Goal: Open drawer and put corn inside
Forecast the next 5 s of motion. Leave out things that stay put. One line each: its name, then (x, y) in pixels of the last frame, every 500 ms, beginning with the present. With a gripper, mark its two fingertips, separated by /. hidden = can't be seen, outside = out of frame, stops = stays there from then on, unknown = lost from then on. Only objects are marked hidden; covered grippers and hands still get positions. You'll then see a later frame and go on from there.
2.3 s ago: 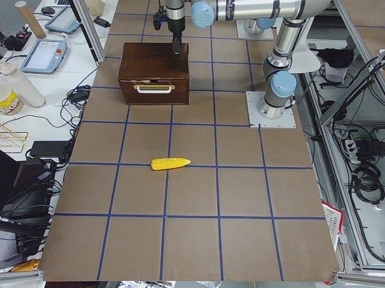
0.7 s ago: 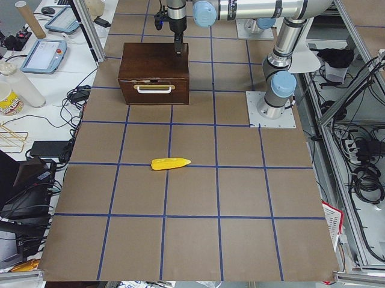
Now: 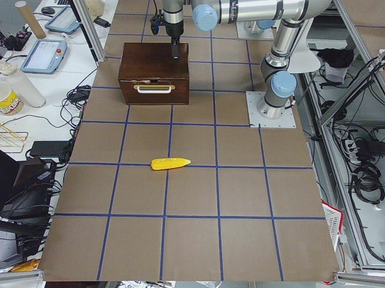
robot's left gripper: (176, 62)/(177, 49) (169, 77)/(171, 63) (165, 94)/(167, 78) (156, 101)/(158, 85) (154, 106)/(155, 89) (153, 107)/(154, 90) (152, 106)/(153, 89) (153, 108)/(154, 92) (152, 109)/(153, 93) (150, 112)/(153, 96) (150, 114)/(153, 97)

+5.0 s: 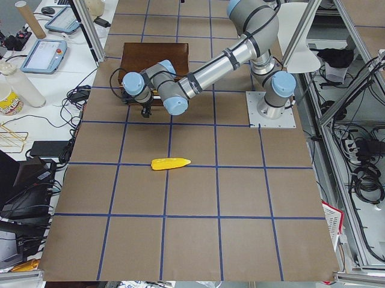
wooden drawer with white handle: (154, 88) (154, 90) (154, 91) (154, 93) (153, 95) (153, 98) (153, 99) stops
robot's left gripper: (150, 114)/(153, 97) (150, 116)/(153, 100) (149, 118)/(153, 102) (148, 121)/(152, 105) (146, 123)/(152, 107) (147, 126)/(153, 110) (146, 129)/(152, 113) (145, 130)/(152, 114) (147, 141)/(153, 123) (150, 161)/(152, 143) (157, 166)/(154, 149)

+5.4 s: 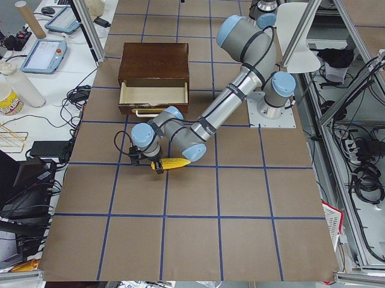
yellow corn cob: (170, 163) (170, 163) (165, 155) (157, 143) (151, 129) (151, 112) (152, 96) (153, 94) (154, 96) (155, 98) (155, 100)
robot's left gripper: (162, 170)/(158, 154) (166, 172)/(162, 157) (164, 168)/(163, 161) (153, 156)/(153, 150) (143, 129)/(143, 124) (140, 99)/(141, 95) (145, 96)/(145, 91) (151, 99)/(150, 95) (151, 101)/(150, 96) (149, 100)/(147, 85) (148, 79)/(148, 64)

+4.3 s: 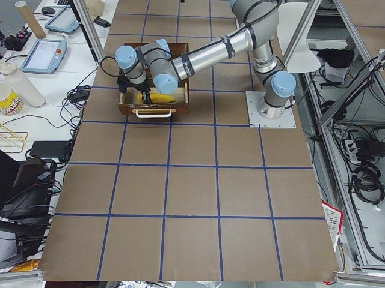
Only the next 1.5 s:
robot's left gripper: (151, 102)/(149, 92) (147, 91)/(146, 76) (151, 67)/(151, 53) (162, 50)/(164, 38)

